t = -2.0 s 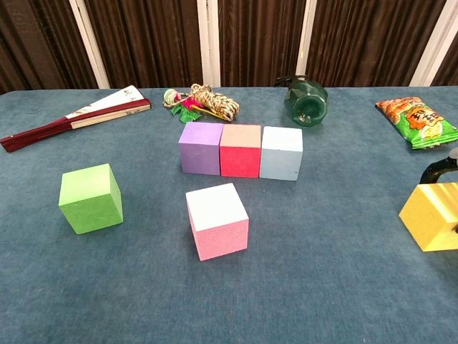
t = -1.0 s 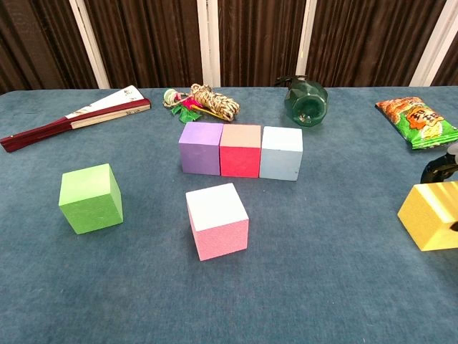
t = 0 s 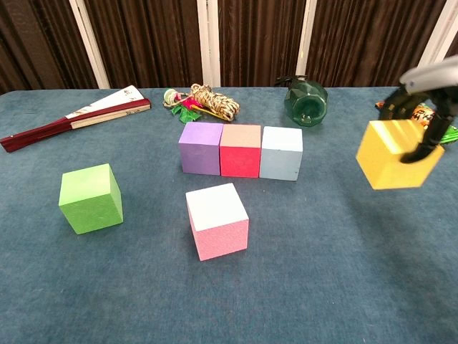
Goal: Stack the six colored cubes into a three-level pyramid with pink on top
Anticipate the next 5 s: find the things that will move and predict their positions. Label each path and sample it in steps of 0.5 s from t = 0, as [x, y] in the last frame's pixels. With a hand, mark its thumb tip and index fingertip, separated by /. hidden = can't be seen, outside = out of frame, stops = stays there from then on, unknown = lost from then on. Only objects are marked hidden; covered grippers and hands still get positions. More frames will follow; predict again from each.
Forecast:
yellow cube: [399, 153] [333, 117] [296, 97] [281, 102] [277, 105] [272, 109] [267, 112] [262, 115] [262, 116] stops
right robot hand: [403, 160]/[381, 122] [330, 119]/[319, 83] [290, 100]/[284, 67] [273, 105]/[272, 71] [268, 107]/[270, 75] [264, 111]/[266, 79] [259, 114]/[262, 82] [254, 117]/[258, 85] [253, 118]/[257, 86] stops

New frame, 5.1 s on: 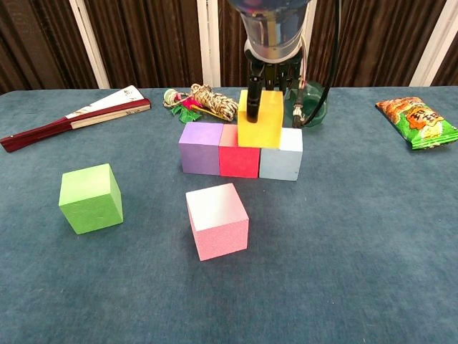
right robot hand: [252, 121]/[256, 90] [253, 120]/[257, 89] [253, 121]/[257, 90] [251, 121]/[256, 90] [252, 120]/[257, 90] [253, 120]/[258, 89] [253, 121]/[258, 87] [247, 114]/[258, 80] [248, 91]/[254, 57] outside outside

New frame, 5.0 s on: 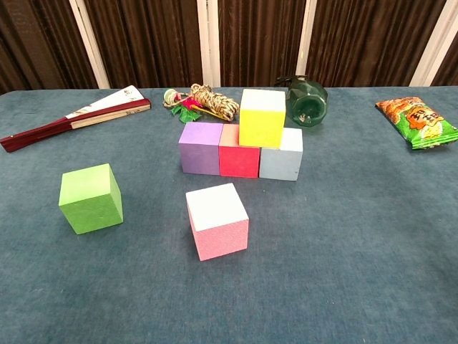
green cube: [92, 199] [92, 199] [92, 199] [92, 199] [92, 199] [92, 199] [91, 198] [90, 197] [91, 191] [93, 172] [118, 117]
left robot hand: outside outside outside [9, 171]/[37, 99] [34, 189]/[58, 121] [64, 203]/[82, 144] [76, 203]/[91, 153] [77, 201]/[91, 158] [80, 195]/[95, 157] [81, 174]/[96, 140] [103, 115]/[122, 86]

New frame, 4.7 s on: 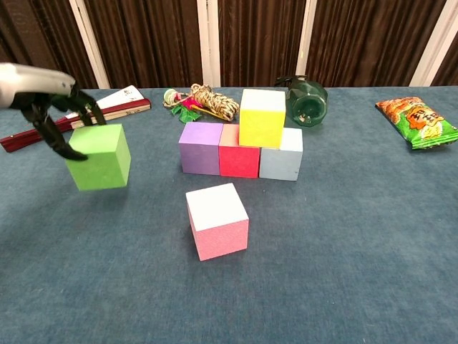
green cube: [99, 157] [131, 90] [147, 77] [163, 76] [176, 91] [185, 98] [195, 101] [205, 106] [213, 107] [215, 110] [217, 112]
left robot hand: [86, 158]/[103, 125] [114, 87]/[135, 59] [131, 69]/[155, 47] [150, 70]/[169, 47] [164, 85]/[185, 62] [174, 92]/[195, 70] [184, 96]/[205, 72] [195, 102]/[215, 76] [203, 104]/[223, 79] [205, 107]/[225, 81] [207, 109]/[227, 83]

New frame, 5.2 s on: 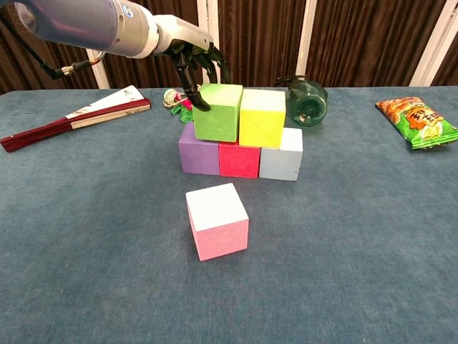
left robot hand: [208, 110]/[228, 84] [210, 111]/[230, 86] [210, 113]/[230, 87] [207, 117]/[231, 81] [204, 109]/[229, 62] [184, 59]/[206, 9] [129, 36]/[148, 0] [45, 59]/[70, 2] [19, 92]/[48, 26] [55, 132]/[85, 73] [90, 163]/[116, 110]

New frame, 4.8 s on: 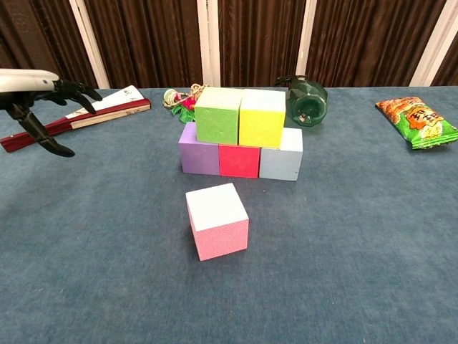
left robot hand: [73, 155]/[101, 100] [114, 176]/[139, 126] [135, 176]/[157, 132] [152, 179]/[172, 138] [162, 187]/[180, 143] [165, 189]/[182, 143] [167, 190]/[183, 143] [170, 190]/[185, 143] [173, 191]/[187, 143] [165, 186]/[183, 140] [127, 144]/[145, 95]

